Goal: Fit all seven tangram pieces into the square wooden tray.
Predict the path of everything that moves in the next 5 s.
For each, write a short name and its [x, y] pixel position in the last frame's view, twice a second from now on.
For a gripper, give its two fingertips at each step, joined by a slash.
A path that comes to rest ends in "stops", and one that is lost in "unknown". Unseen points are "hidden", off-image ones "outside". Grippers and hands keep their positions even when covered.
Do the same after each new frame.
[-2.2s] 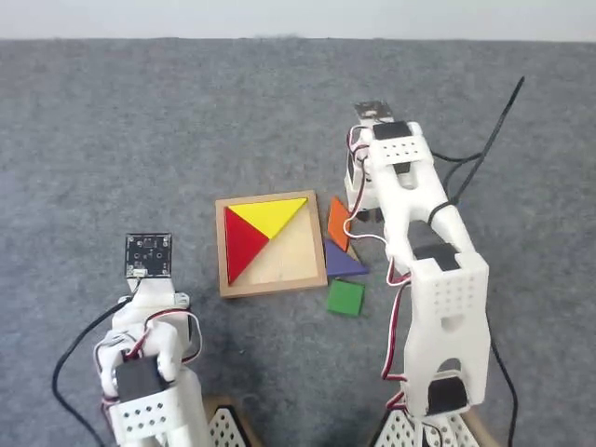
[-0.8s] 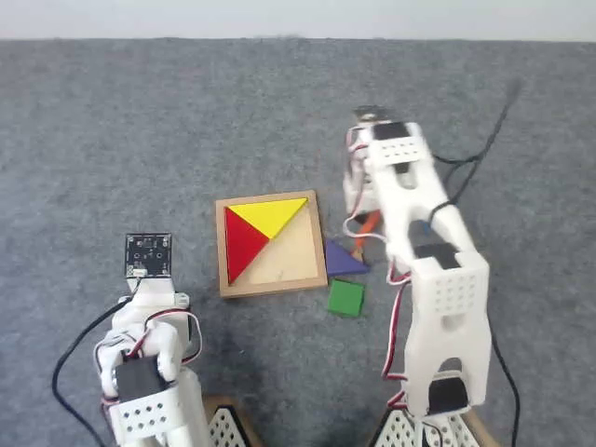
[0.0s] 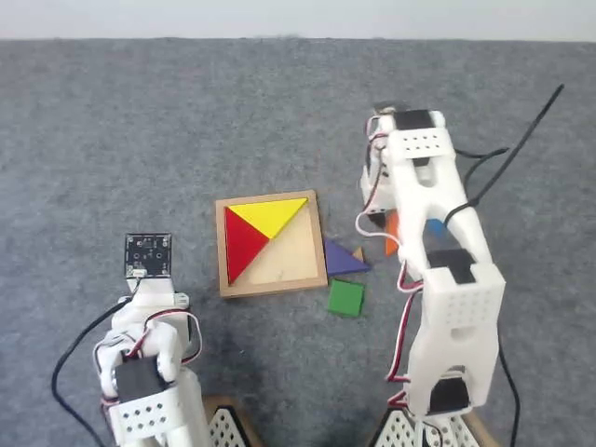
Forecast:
orange parallelogram: [394, 233] [392, 235] [390, 237] [387, 239] hidden [387, 240] [385, 241] [385, 242] [368, 233] [311, 221] [298, 232]
right gripper: [381, 223]/[400, 222] [379, 232]/[400, 229] [378, 240]/[400, 236] [376, 249]/[399, 243] [362, 243]/[385, 236] [342, 249]/[364, 241] [377, 233]/[401, 230] [374, 238]/[397, 235] [361, 227]/[379, 223] [302, 217]/[320, 211] [298, 228]/[318, 222]

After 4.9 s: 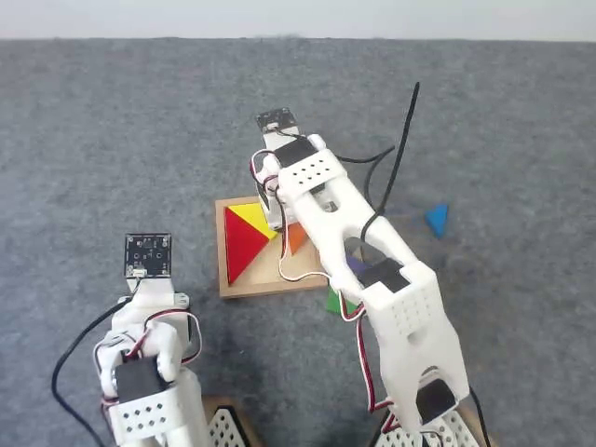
small tan triangle: [356, 257] [356, 257] [356, 257] [356, 257] [356, 257] hidden [369, 255] [376, 252] [375, 251] [378, 254] [388, 262]
purple triangle: [341, 260] [341, 260] [341, 260] [341, 260] [341, 260] [341, 255] [342, 242] [345, 235] stops
right gripper: [287, 229]/[306, 223] [344, 222]/[364, 218] [401, 215]/[422, 213] [429, 230]/[450, 229] [398, 264]/[419, 258] [366, 267]/[385, 258] [361, 258]/[380, 250] [370, 245]/[390, 240] [369, 243]/[389, 238] [371, 246]/[391, 241] [389, 253]/[410, 248]

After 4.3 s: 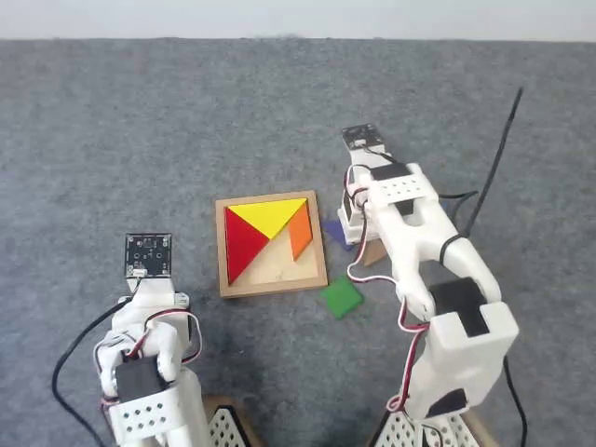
small tan triangle: [374, 251] [384, 259] [394, 266] hidden hidden hidden hidden [395, 273] hidden [415, 281] hidden
right gripper: [363, 243]/[384, 237] [382, 250]/[402, 245] [400, 258]/[421, 253] [411, 265]/[423, 257] [416, 272]/[413, 259] [417, 277]/[407, 260] [410, 280]/[404, 261] [404, 283]/[400, 262] [411, 281]/[415, 263] [405, 276]/[423, 264] [416, 290]/[420, 268]

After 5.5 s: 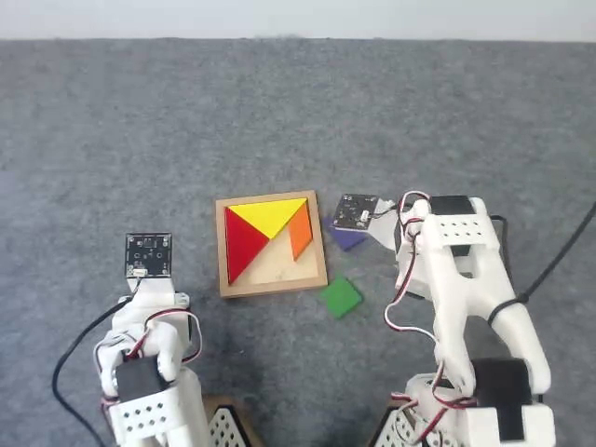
right gripper: [422, 287]/[426, 265] [423, 277]/[425, 255] [424, 271]/[425, 250] [427, 264]/[426, 246] [428, 260]/[427, 245] [395, 264]/[400, 250] [361, 263]/[370, 252] [354, 264]/[363, 252] [361, 266]/[365, 251] [356, 261]/[361, 248] [334, 248]/[346, 238]

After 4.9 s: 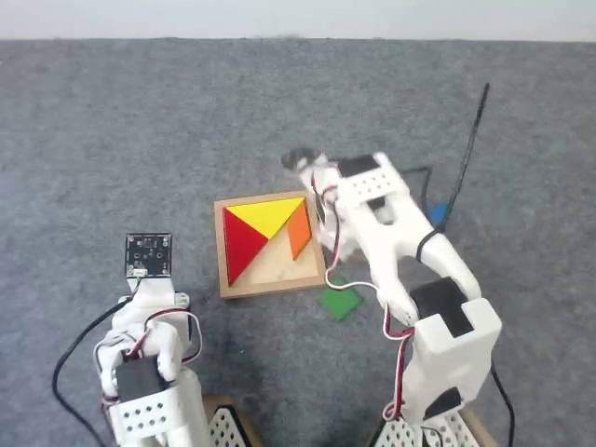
orange parallelogram: [299, 232] [299, 232] hidden hidden [311, 223] stops
square wooden tray: [270, 244] [270, 244] [270, 244] [277, 243] [284, 241] stops
large red triangle: [241, 244] [241, 244] [241, 244] [248, 245] [255, 246] stops
right gripper: [347, 250]/[359, 239] [281, 242]/[295, 234] [266, 248]/[282, 242] [310, 236]/[328, 230] [354, 224]/[373, 218] [401, 244]/[421, 238] [403, 271]/[424, 263] [346, 298]/[366, 283] [337, 321]/[360, 300] [331, 325]/[354, 299] [332, 314]/[352, 292]

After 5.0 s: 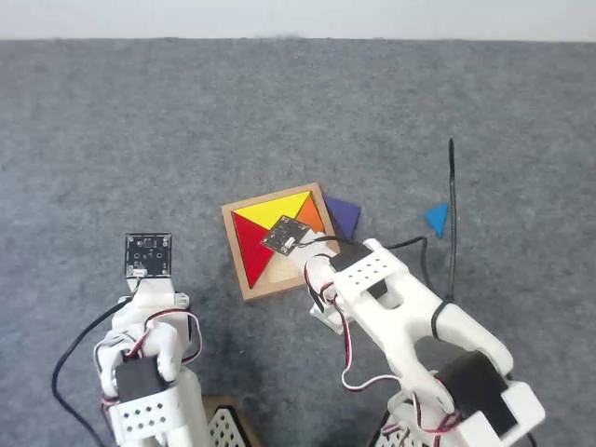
small tan triangle: hidden [294, 241] hidden hidden hidden hidden hidden hidden hidden [293, 224] [293, 224]
right gripper: [332, 314]/[352, 292] [332, 305]/[352, 283] [313, 290]/[332, 268] [294, 275]/[313, 253] [278, 263]/[297, 241] [275, 260]/[296, 239] [273, 257]/[294, 238] [283, 253]/[305, 236] [342, 242]/[366, 231] [402, 231]/[426, 226] [421, 222]/[447, 222]

